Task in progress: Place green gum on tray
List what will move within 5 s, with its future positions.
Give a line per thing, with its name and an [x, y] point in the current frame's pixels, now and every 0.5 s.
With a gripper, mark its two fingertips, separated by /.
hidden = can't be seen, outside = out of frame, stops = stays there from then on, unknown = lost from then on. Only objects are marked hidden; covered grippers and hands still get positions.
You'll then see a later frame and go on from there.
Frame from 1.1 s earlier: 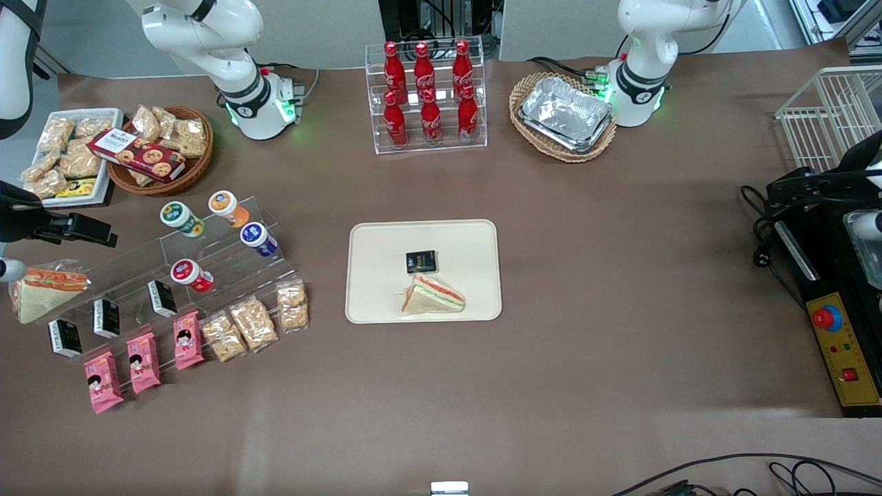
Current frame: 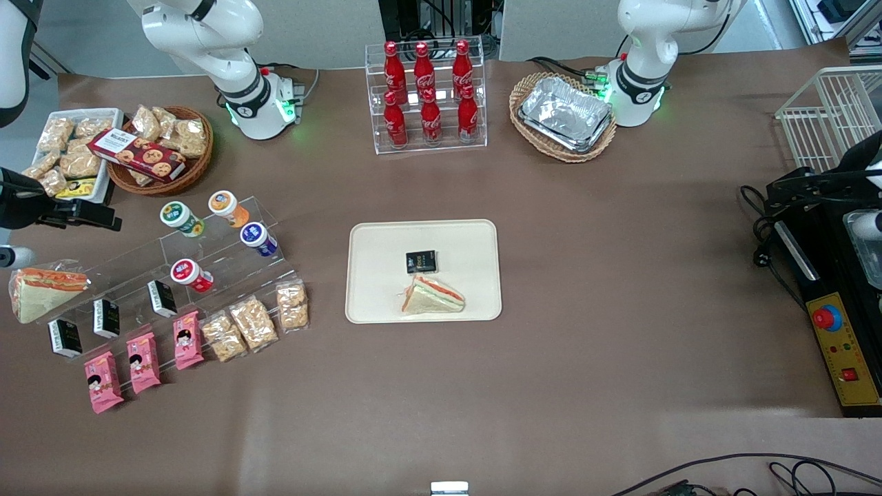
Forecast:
green gum bottle: [182, 219] [182, 219] [182, 219] [182, 219] [182, 219] [182, 219] [182, 219] [182, 219] [175, 219] [149, 214] [108, 197]
gripper: [71, 223]/[120, 225] [73, 201]/[122, 201] [103, 190]/[146, 190] [127, 208]/[166, 207] [146, 211]/[184, 209] [161, 210]/[196, 208] [165, 213]/[196, 211] [164, 216]/[195, 214] [167, 218]/[190, 216] [125, 208]/[150, 206] [70, 186]/[100, 183]

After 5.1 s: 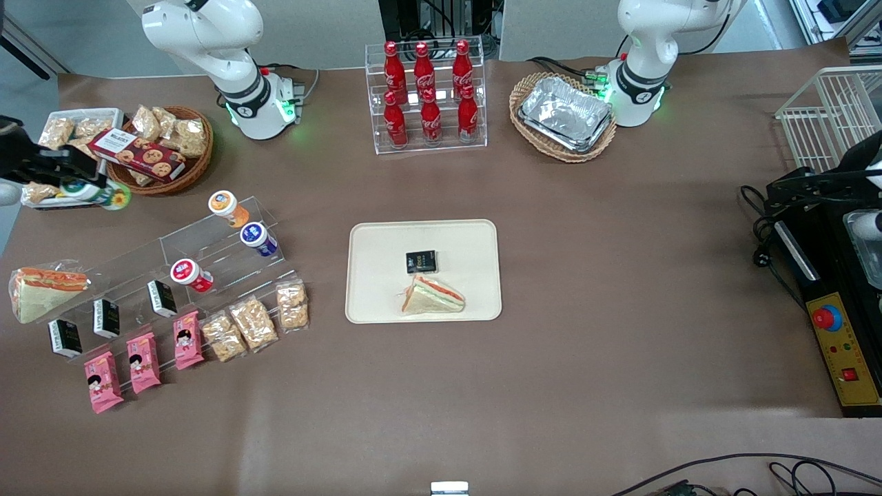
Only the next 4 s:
green gum bottle: [99, 193] [196, 201] [290, 210] [338, 227] [363, 239] [367, 245] stops
gripper: [77, 186]/[106, 183] [173, 187]/[201, 187] [275, 201]/[302, 202] [332, 217]/[355, 218] [355, 237]/[376, 239] [354, 243]/[380, 246] [334, 248]/[368, 253] [248, 246]/[288, 249] [140, 237]/[185, 234]

